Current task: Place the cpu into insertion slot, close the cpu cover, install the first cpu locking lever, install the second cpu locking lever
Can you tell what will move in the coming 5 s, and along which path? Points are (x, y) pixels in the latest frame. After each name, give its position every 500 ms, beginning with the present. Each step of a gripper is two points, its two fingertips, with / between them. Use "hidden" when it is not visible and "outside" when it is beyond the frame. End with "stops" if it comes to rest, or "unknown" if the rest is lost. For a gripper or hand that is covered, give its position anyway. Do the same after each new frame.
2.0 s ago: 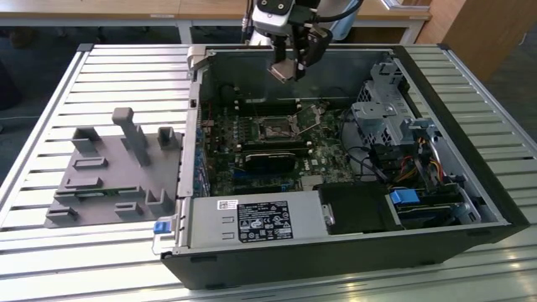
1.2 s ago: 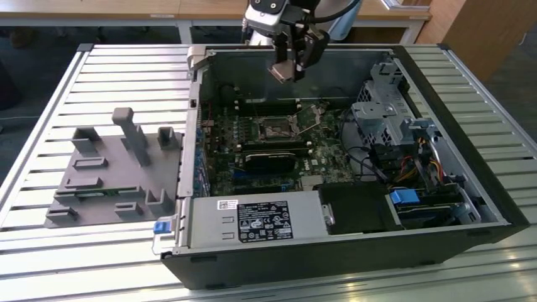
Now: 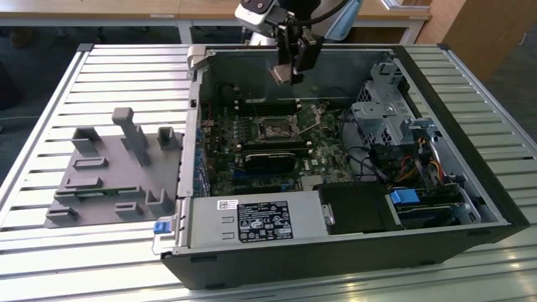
silver CPU chip: (285, 74) (285, 75) (284, 77) (284, 79) (283, 81) (283, 82) (283, 82) stops
gripper: (297, 100)/(285, 84) (294, 103)/(284, 86) (294, 105)/(284, 88) (294, 107)/(285, 90) (293, 109)/(286, 91) (292, 110)/(286, 92) stops

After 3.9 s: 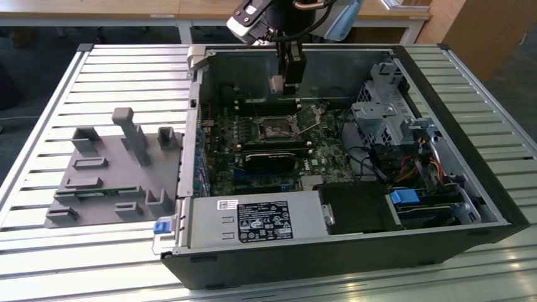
silver CPU chip: (282, 84) (282, 85) (281, 86) (281, 87) (281, 89) (281, 92) (280, 94) (280, 97) (280, 99) (279, 102) (279, 104)
gripper: (290, 110)/(285, 93) (290, 111)/(285, 94) (290, 112)/(285, 95) (289, 113)/(284, 96) (288, 114)/(283, 97) (287, 116)/(283, 100) (287, 119)/(282, 103) (286, 121)/(282, 105) (286, 124)/(282, 108) stops

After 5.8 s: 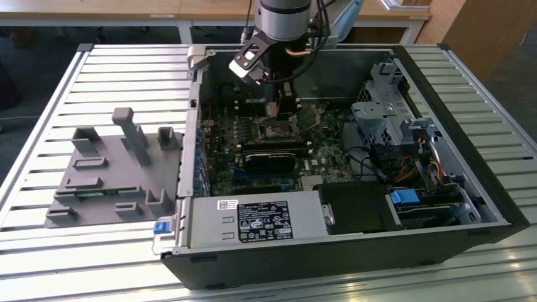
silver CPU chip: (278, 109) (278, 111) (278, 113) (277, 114) (277, 116) (277, 118) (277, 120) (277, 122) stops
gripper: (285, 132)/(281, 117) (285, 135)/(280, 119) (285, 136)/(280, 120) (284, 138)/(280, 122) (284, 139)/(280, 124) (284, 141)/(280, 125) (284, 143)/(280, 127) (284, 144)/(280, 129) stops

